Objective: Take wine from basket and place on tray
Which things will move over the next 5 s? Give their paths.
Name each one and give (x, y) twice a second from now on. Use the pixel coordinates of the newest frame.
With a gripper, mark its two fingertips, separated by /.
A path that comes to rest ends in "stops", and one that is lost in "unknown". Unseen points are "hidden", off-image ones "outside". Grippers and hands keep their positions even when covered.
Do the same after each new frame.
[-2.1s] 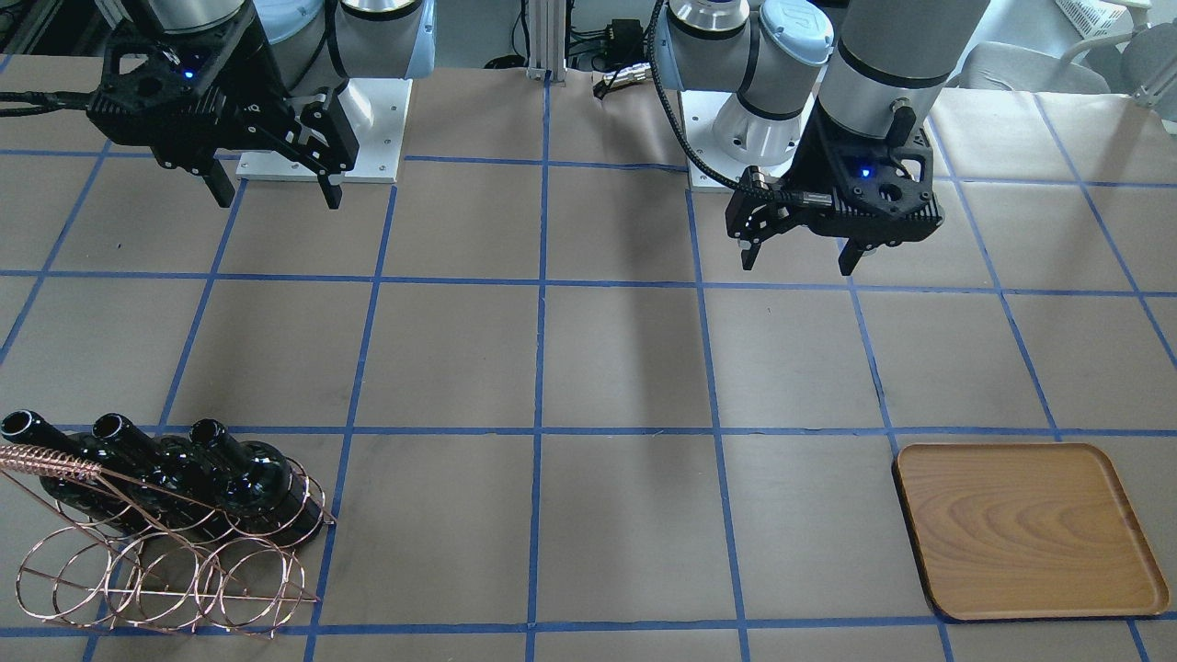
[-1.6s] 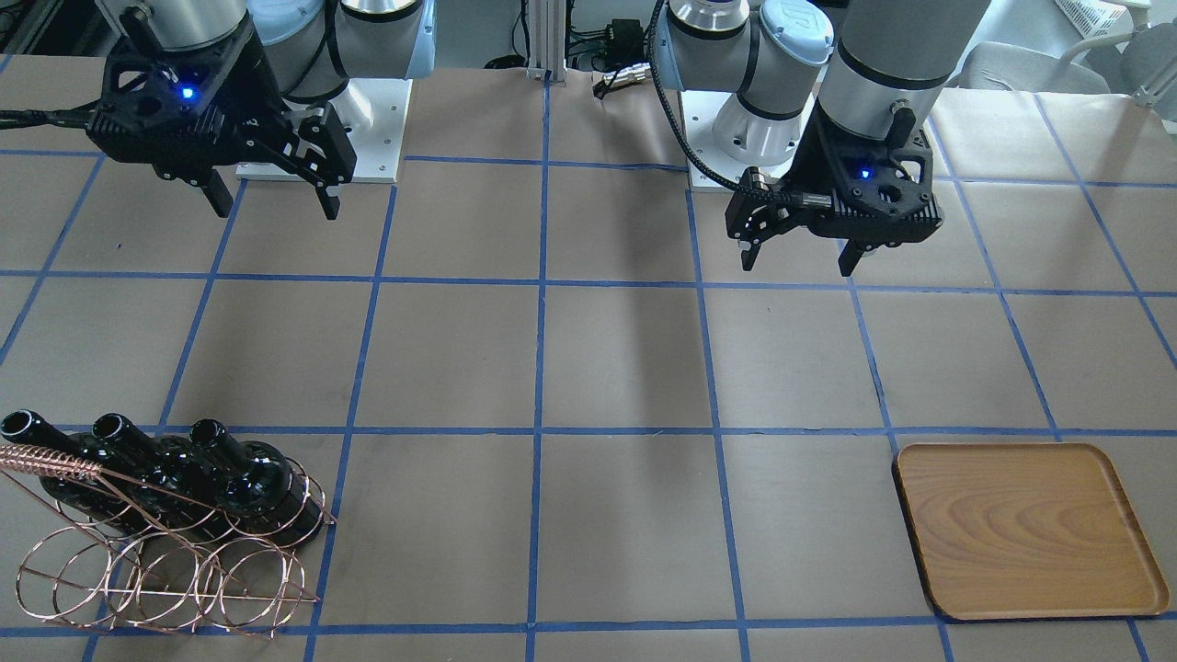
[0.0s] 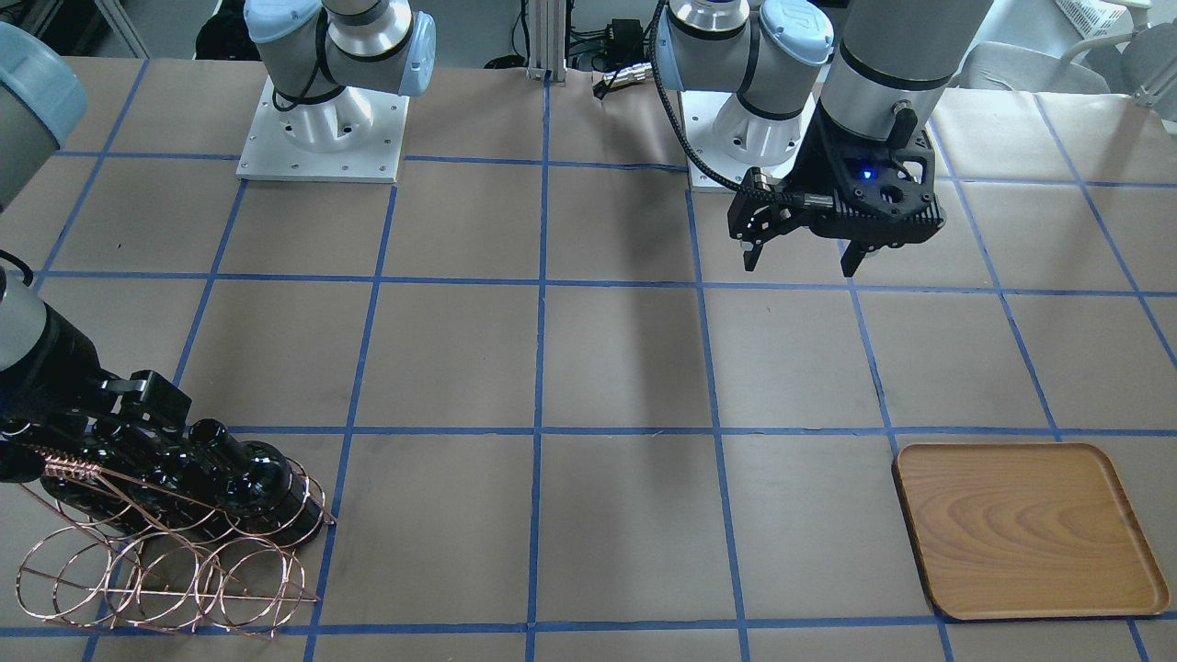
dark wine bottle: (173, 476) (153, 457) (132, 437) (170, 402) (277, 347) (372, 342) (463, 354) (554, 367) stops
robot's left gripper: (839, 272)/(750, 268) (840, 272)/(750, 268) (840, 272)/(751, 268) (844, 273)/(754, 268) (886, 273)/(796, 274) (966, 273)/(873, 280) (1043, 277)/(951, 283) (1056, 277)/(965, 284) (1054, 277)/(963, 284) (1037, 281)/(947, 285) (990, 286)/(901, 284)
robot's right gripper: (173, 427)/(79, 420) (154, 430)/(111, 427) (113, 414)/(76, 412) (70, 291)/(27, 288) (233, 252)/(197, 248) (434, 279)/(403, 272) (546, 293)/(518, 287) (571, 308)/(544, 301) (573, 310)/(546, 304) (595, 305)/(524, 289) (529, 281)/(443, 268)

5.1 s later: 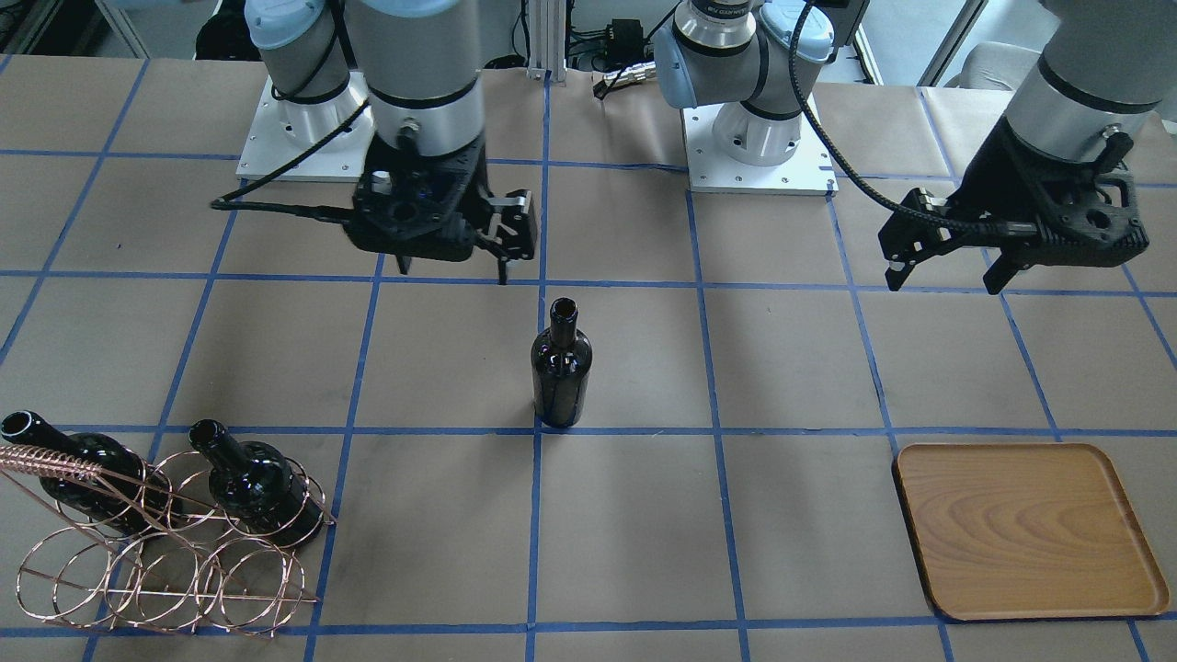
dark wine bottle: (561, 368) (561, 368) (561, 368) (561, 368) (561, 368) (561, 368) (561, 368) (576, 372) (655, 391) (836, 414) (1018, 437)
robot's left gripper: (981, 288)/(890, 285) (850, 285)/(759, 281) (723, 266)/(634, 261) (637, 284)/(552, 277) (606, 324)/(526, 315) (590, 335)/(534, 328) (584, 336)/(542, 331) (581, 336)/(553, 332) (678, 356)/(647, 350) (924, 387)/(889, 380) (1123, 396)/(1087, 390)
robot's right gripper: (500, 277)/(411, 266) (351, 242)/(249, 242) (335, 224)/(233, 226) (335, 219)/(232, 221) (317, 210)/(211, 208) (322, 210)/(217, 208) (336, 217)/(236, 217) (333, 209)/(232, 207) (330, 201)/(226, 200) (335, 206)/(232, 207) (338, 208)/(235, 209)

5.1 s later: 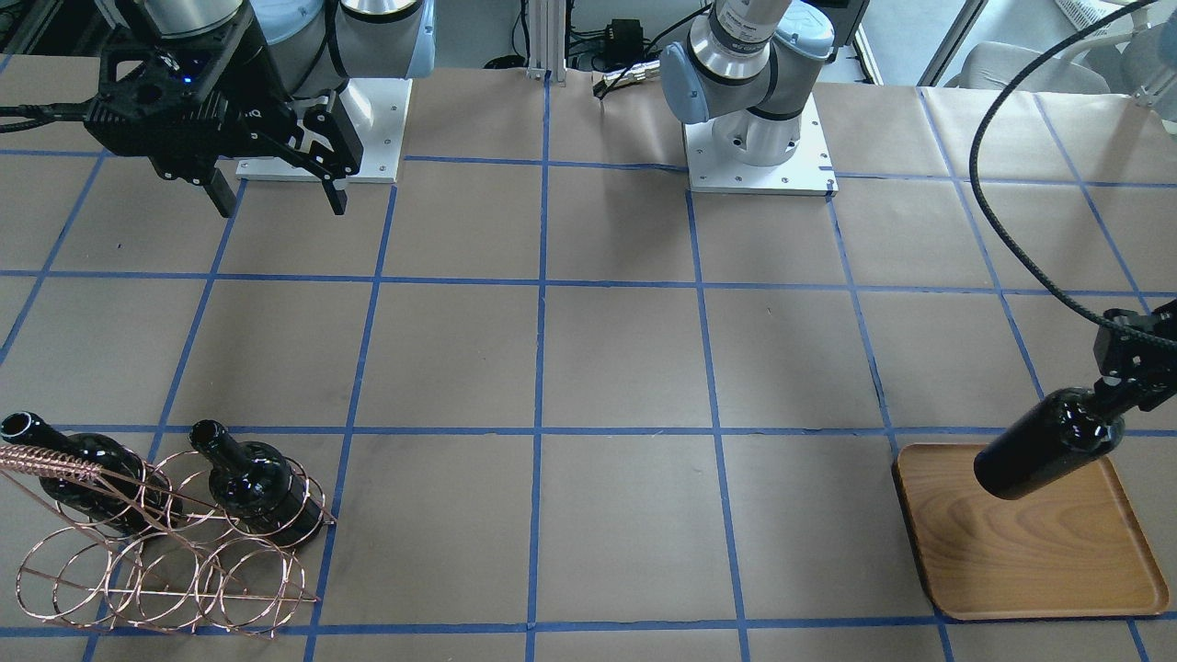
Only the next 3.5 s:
dark wine bottle: (1054, 441) (1069, 467) (1083, 493) (1073, 503) stops
robot's left gripper: (1138, 402)/(1102, 396) outside/(1145, 436) (1175, 465)/(1144, 459) (1163, 473)/(1133, 468) outside/(1128, 460) outside/(1106, 395) (1071, 321)/(977, 318) (945, 279)/(848, 274)

